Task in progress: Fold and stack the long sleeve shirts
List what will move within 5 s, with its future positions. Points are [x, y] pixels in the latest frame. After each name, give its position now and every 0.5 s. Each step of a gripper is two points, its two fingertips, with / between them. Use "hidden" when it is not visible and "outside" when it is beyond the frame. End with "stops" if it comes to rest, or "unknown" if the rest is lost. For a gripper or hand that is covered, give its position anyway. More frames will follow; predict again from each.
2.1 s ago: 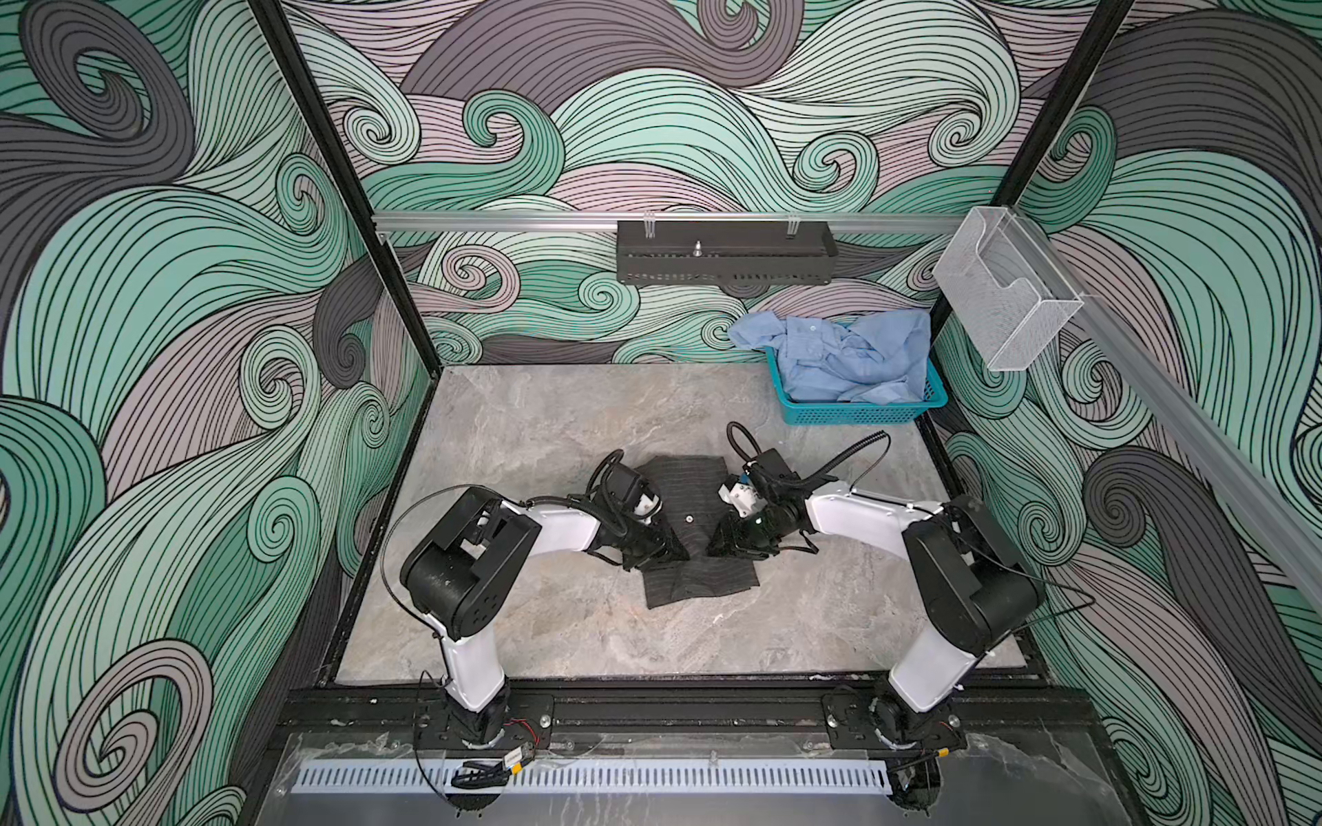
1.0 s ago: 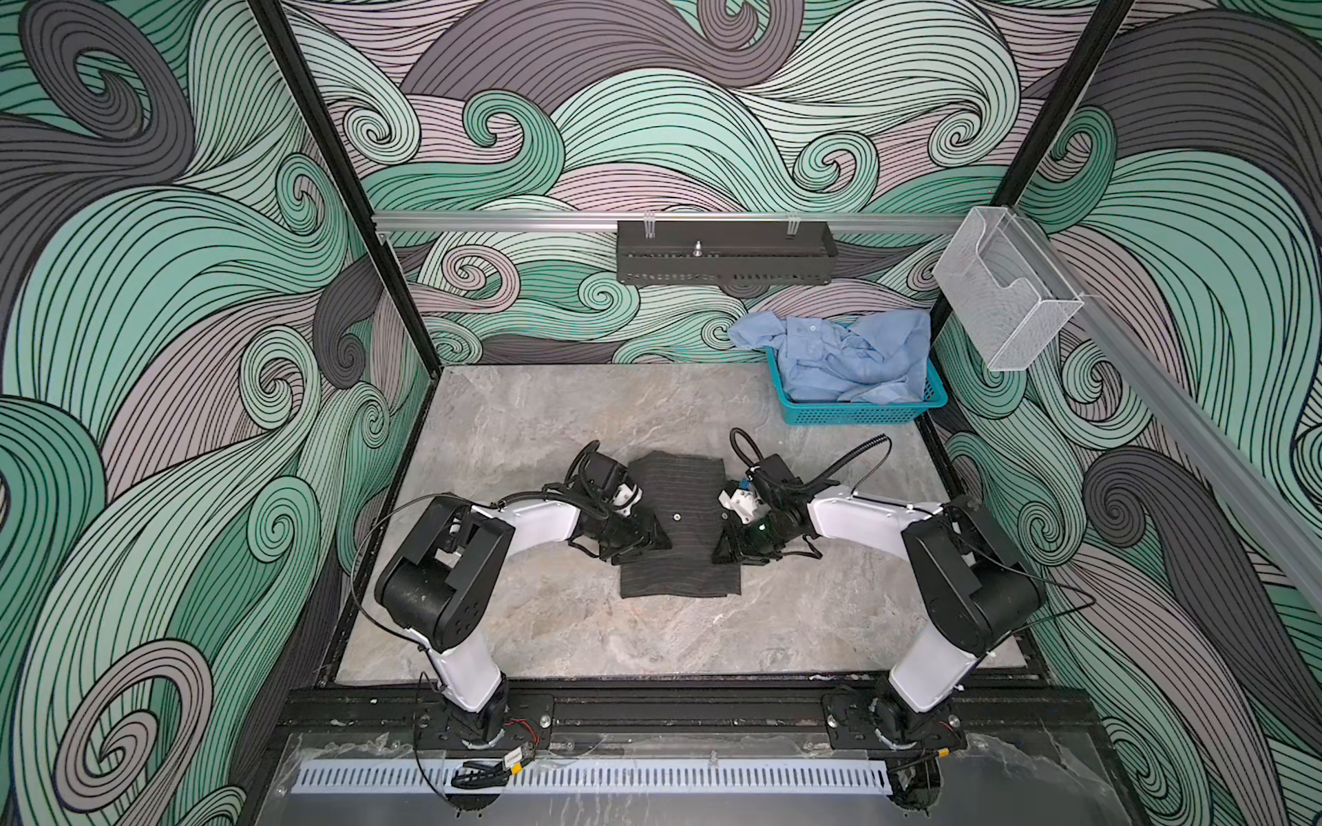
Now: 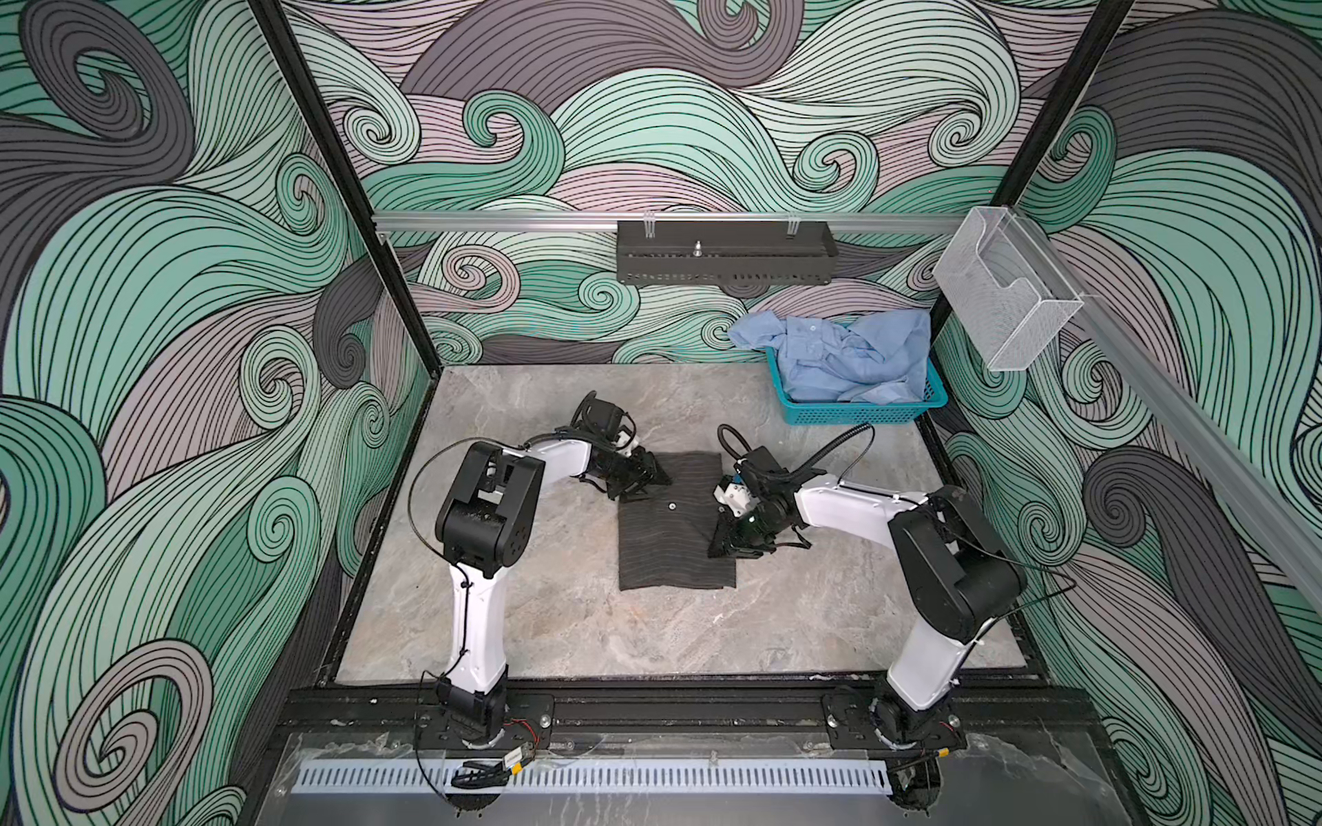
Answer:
dark pinstriped shirt: [675, 518] [642, 516] [624, 516] [624, 516] [624, 516] [624, 516] [627, 515] [638, 519] [709, 543] [698, 526] [688, 517]
robot's left gripper: [649, 497]/[667, 484] [601, 512]/[622, 496] [588, 464]/[640, 462] [629, 549]/[673, 580] [639, 537]/[678, 568] [632, 528]/[672, 557] [644, 542]/[660, 552] [651, 543]/[653, 544] [747, 556]/[749, 556] [712, 515]/[713, 515] [650, 538]/[652, 537]
robot's right gripper: [711, 555]/[722, 556] [686, 507]/[697, 507] [723, 471]/[737, 468] [764, 525]/[776, 520] [777, 548]/[790, 542] [780, 549]/[793, 543] [780, 549]/[793, 543] [780, 549]/[794, 542] [798, 522]/[813, 517] [797, 508]/[814, 502] [751, 548]/[779, 554]

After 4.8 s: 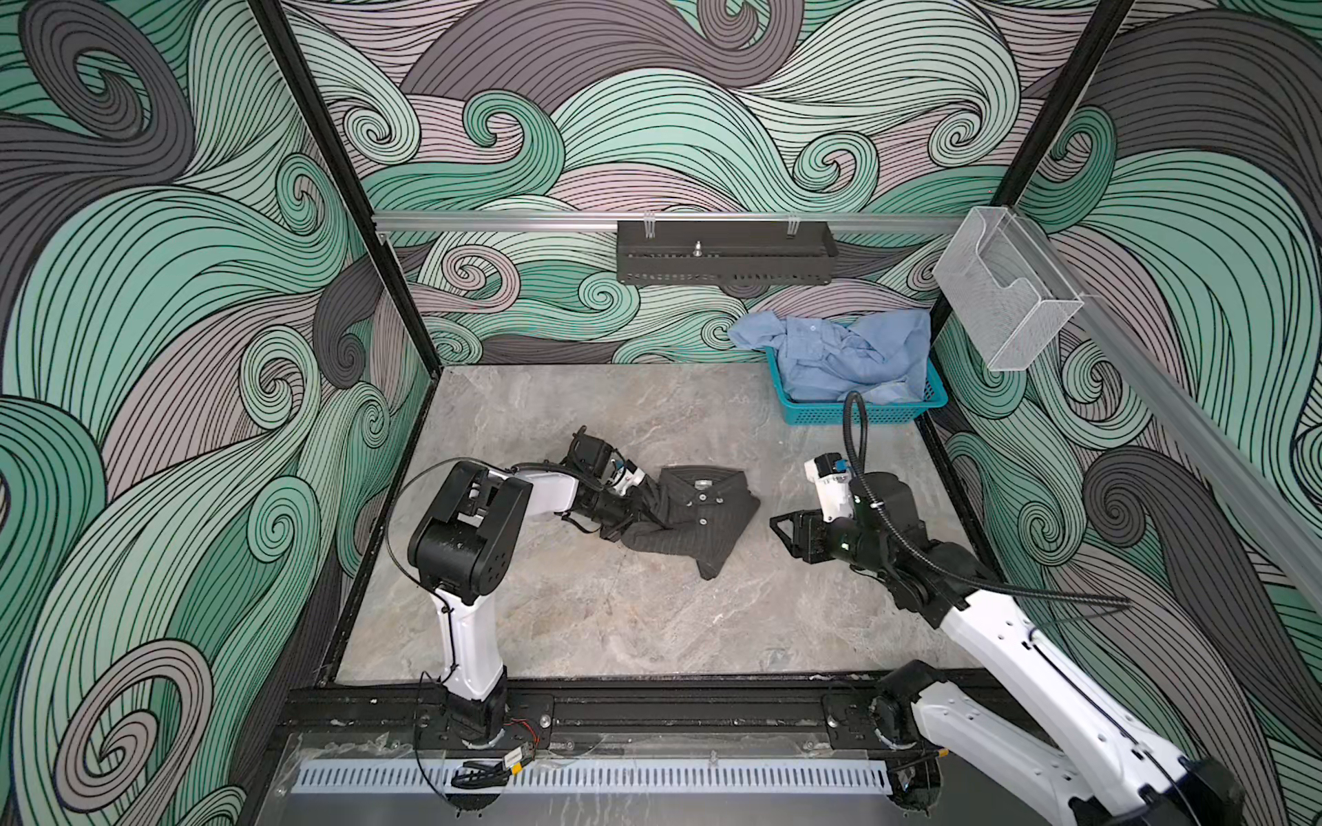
dark pinstriped shirt: [688, 514] [688, 522] [678, 527] [670, 532] [663, 538] [661, 539] [660, 539] [655, 537] [645, 537] stops
robot's left gripper: [661, 532]/[663, 531] [644, 540]/[645, 539] [636, 544]/[638, 544] [617, 544]/[632, 540] [583, 516]/[613, 512] [590, 533]/[616, 528] [599, 520]/[618, 516] [597, 507]/[598, 507] [570, 522]/[571, 522] [558, 499]/[583, 490] [625, 549]/[660, 537]
robot's right gripper: [771, 522]/[796, 519] [729, 541]/[756, 555] [692, 531]/[716, 543] [689, 519]/[724, 518] [728, 517]/[765, 517] [710, 516]/[729, 517] [712, 509]/[719, 509] [716, 498]/[717, 497] [692, 483]/[694, 482] [704, 475]/[731, 467] [744, 506]/[773, 499]

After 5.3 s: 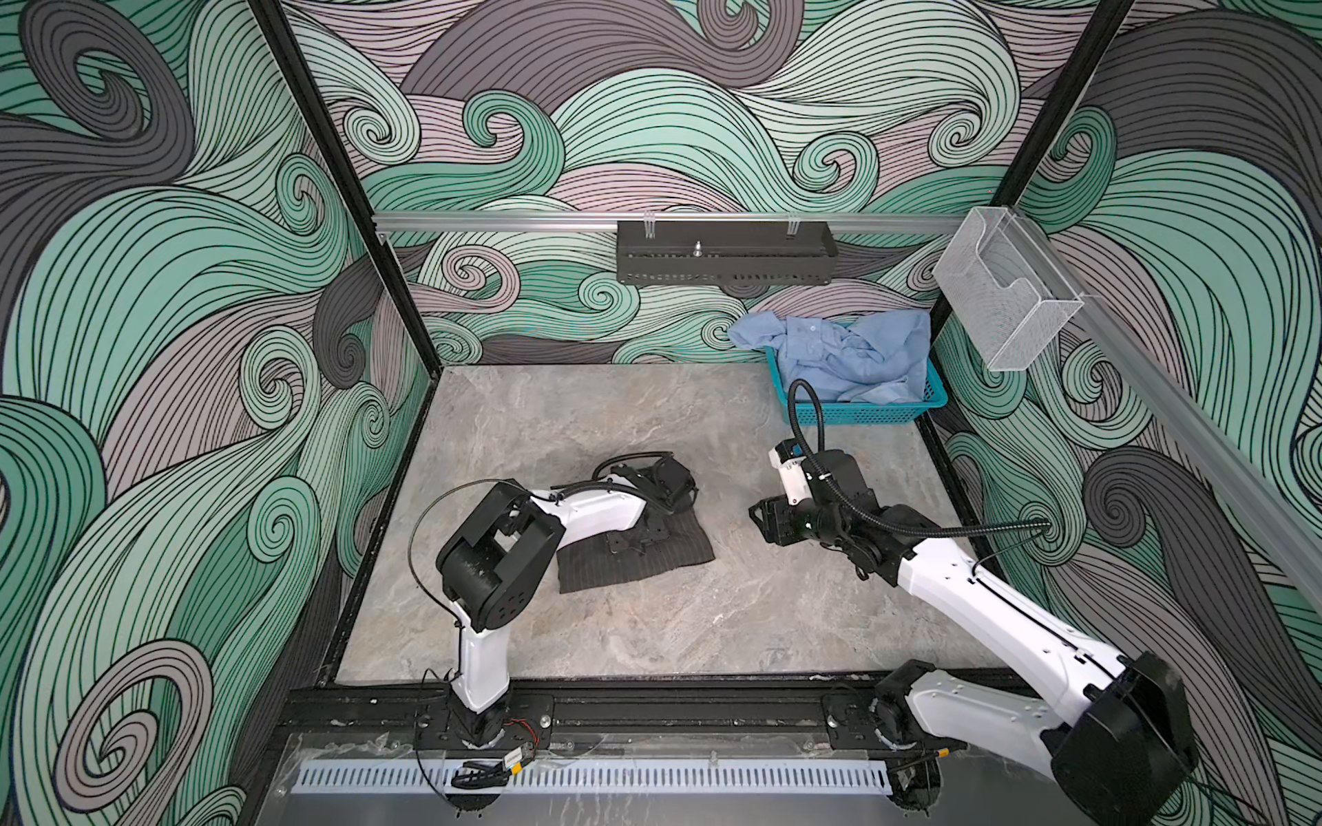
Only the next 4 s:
dark pinstriped shirt: [630, 531] [578, 489] [552, 463] [525, 436] [498, 409] stops
robot's left gripper: [610, 544]/[643, 534] [564, 501]/[593, 499] [519, 454]/[545, 455] [491, 411]/[518, 414] [476, 345]/[521, 348] [458, 502]/[500, 485] [456, 501]/[495, 484] [471, 490]/[513, 480] [470, 487]/[518, 475]
robot's right gripper: [751, 512]/[779, 505] [752, 508]/[780, 501] [740, 506]/[767, 500] [728, 495]/[754, 489] [762, 484]/[797, 476] [829, 485]/[880, 485] [826, 483]/[876, 487] [827, 473]/[876, 478] [822, 470]/[871, 473]

